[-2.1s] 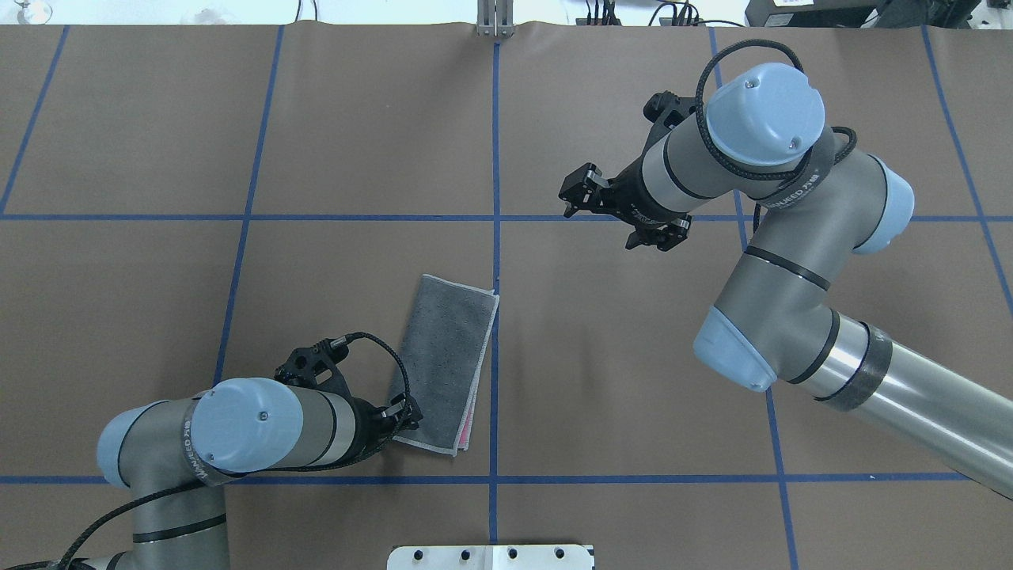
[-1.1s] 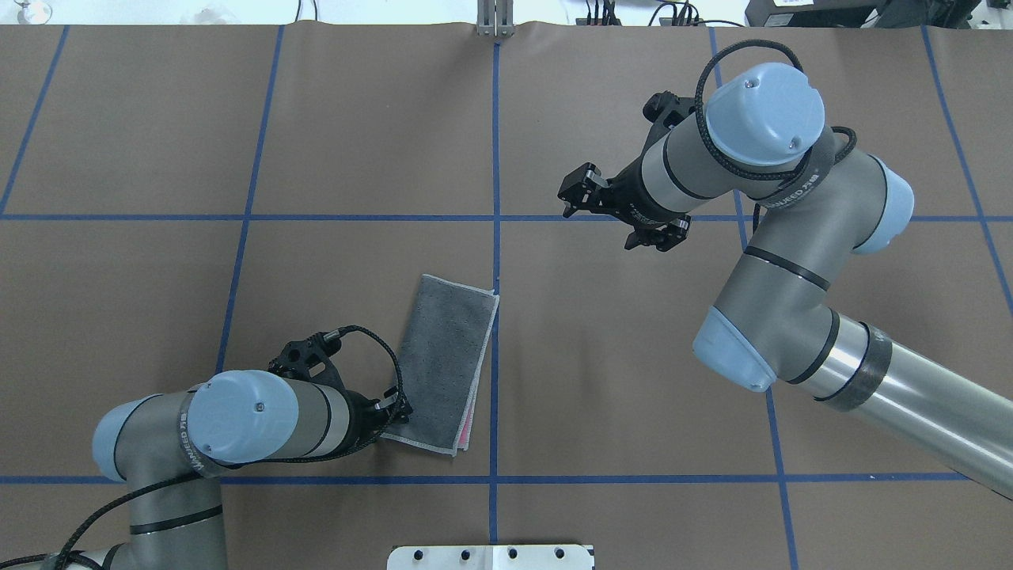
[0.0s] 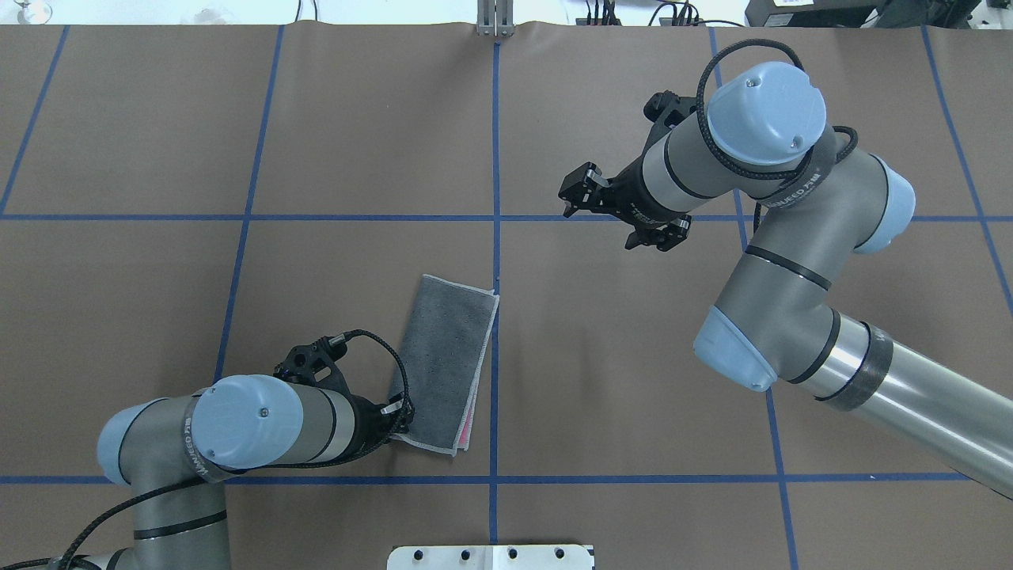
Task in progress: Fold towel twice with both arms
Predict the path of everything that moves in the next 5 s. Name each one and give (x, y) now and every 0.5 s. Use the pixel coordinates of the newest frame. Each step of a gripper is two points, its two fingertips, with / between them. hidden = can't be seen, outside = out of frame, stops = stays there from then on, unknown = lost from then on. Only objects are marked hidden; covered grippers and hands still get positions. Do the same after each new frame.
gray and pink towel: (443, 363) (445, 361) (450, 355) (453, 340) (452, 325) (450, 321) (447, 315) (441, 305) (437, 300) stops
robot's left gripper: (386, 437)/(407, 424) (400, 425)/(401, 425) (423, 403)/(423, 403) (447, 355)/(448, 354) (440, 300)/(441, 300) (438, 295)/(438, 295) (433, 287)/(433, 286) (425, 273)/(426, 273) (419, 266)/(420, 266) (413, 273)/(428, 257) (401, 278)/(440, 238)

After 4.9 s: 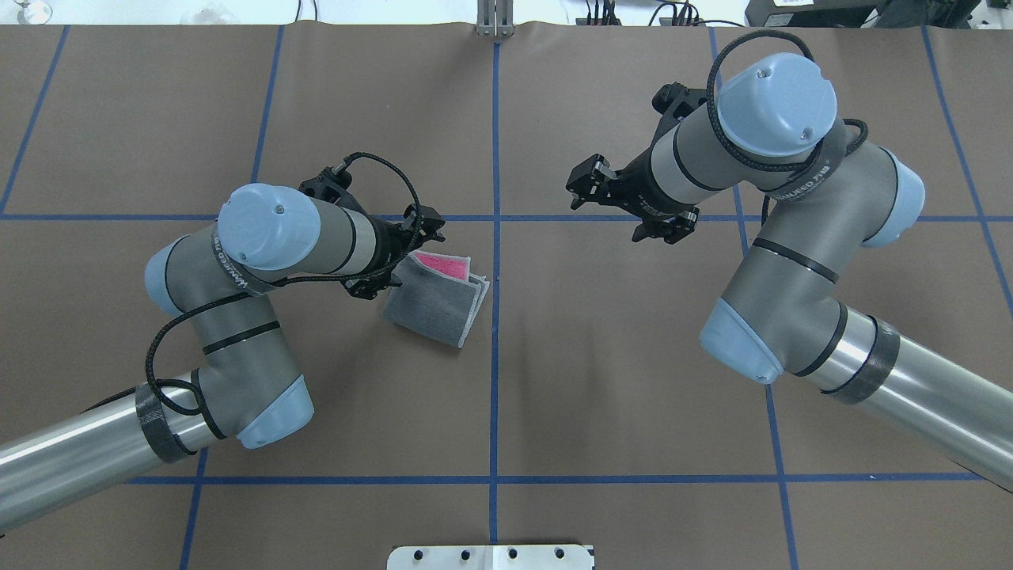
robot's left gripper: (402, 278)/(439, 241) (408, 275)/(448, 235) (411, 272)/(449, 232) (407, 262)/(444, 224) (400, 232)/(437, 191) (354, 186)/(394, 147) (234, 144)/(288, 122) (63, 113)/(131, 117) outside outside outside
robot's right gripper: (576, 205)/(632, 234) (577, 206)/(633, 235) (578, 206)/(634, 235) (578, 206)/(634, 235) (576, 205)/(633, 234) (594, 191)/(651, 217) (696, 159)/(758, 164) (838, 127)/(906, 112) (975, 124)/outside outside outside

